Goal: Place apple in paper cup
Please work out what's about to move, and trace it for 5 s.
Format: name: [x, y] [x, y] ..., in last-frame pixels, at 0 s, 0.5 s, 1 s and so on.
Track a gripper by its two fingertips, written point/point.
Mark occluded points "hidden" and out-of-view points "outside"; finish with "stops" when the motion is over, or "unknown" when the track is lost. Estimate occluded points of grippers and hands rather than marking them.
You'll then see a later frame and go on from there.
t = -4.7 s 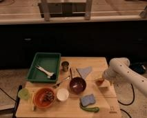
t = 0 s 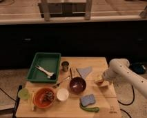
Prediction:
red apple: [99, 82] [99, 82] [99, 82] [100, 80] [100, 80] [99, 79] [99, 78] [98, 77] [98, 77] [97, 76] [97, 75]
robot's right gripper: [108, 86]/[95, 84] [108, 86]/[95, 84] [108, 85]/[94, 83] [107, 83]/[93, 80] [106, 82]/[93, 79] [103, 83]/[96, 81] [101, 80]/[100, 80] [101, 78]/[100, 78] [100, 77]/[99, 77] [98, 77]/[97, 77] [95, 77]/[94, 77]

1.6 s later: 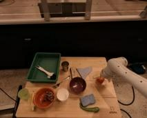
red apple: [100, 80] [99, 79] [99, 79] [99, 78] [98, 77] [98, 77] [97, 76] [97, 75] [95, 76] [92, 77] [89, 79]
robot's right gripper: [107, 83]/[93, 80] [106, 82]/[93, 79] [102, 82]/[97, 81] [101, 80]/[100, 79] [101, 78]/[100, 78] [100, 77]/[99, 77] [98, 77]/[97, 77] [95, 77]/[94, 77] [92, 78]/[91, 78] [87, 79]/[86, 79] [84, 81]/[83, 81]

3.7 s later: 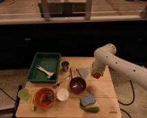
red apple: [97, 75] [94, 76] [91, 78] [88, 79] [85, 81] [82, 82] [79, 84] [76, 85] [74, 87] [71, 88] [68, 90]
robot's right gripper: [93, 77]/[92, 77] [90, 78]/[89, 78] [87, 80]/[86, 80] [83, 82]/[82, 82] [79, 84]/[78, 84] [76, 85]/[75, 86] [73, 87]/[72, 87] [70, 88]/[69, 89] [68, 89]/[67, 90] [66, 91]/[65, 92] [65, 93]/[64, 93]

